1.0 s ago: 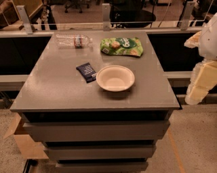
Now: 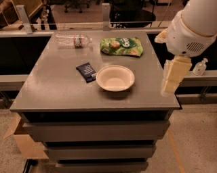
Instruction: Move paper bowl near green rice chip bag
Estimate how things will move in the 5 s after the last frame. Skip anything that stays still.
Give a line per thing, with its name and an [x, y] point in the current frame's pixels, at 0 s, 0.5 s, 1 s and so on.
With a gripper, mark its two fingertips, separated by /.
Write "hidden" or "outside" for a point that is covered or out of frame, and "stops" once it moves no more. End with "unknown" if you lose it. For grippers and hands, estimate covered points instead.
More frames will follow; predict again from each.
white paper bowl: [115, 78] [115, 78] [115, 78] [115, 78] [115, 78] [115, 78] [115, 78] [116, 79] [120, 81] [128, 79] [142, 74]
robot gripper: [165, 94]/[156, 40] [153, 98]/[141, 48] [141, 102]/[125, 56] [135, 108]/[118, 62] [130, 111]/[115, 65] [127, 114]/[113, 69] [124, 111]/[114, 78] [122, 104]/[116, 86] [123, 95]/[121, 89] [131, 89]/[129, 84] [144, 80]/[143, 75]

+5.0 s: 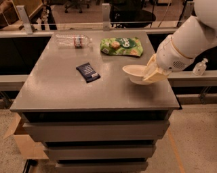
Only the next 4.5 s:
white paper bowl: [142, 74] [152, 68] [150, 62] [147, 57] [145, 57] [143, 57] [142, 57] stops
robot gripper: [144, 80]/[143, 75] [154, 74]/[153, 69] [152, 68]/[151, 64] [149, 63]/[148, 58] [146, 63]/[146, 59] [144, 63]/[143, 59] [143, 63]/[143, 59] [143, 66]/[142, 56] [144, 76]/[143, 46] [153, 75]/[155, 38]

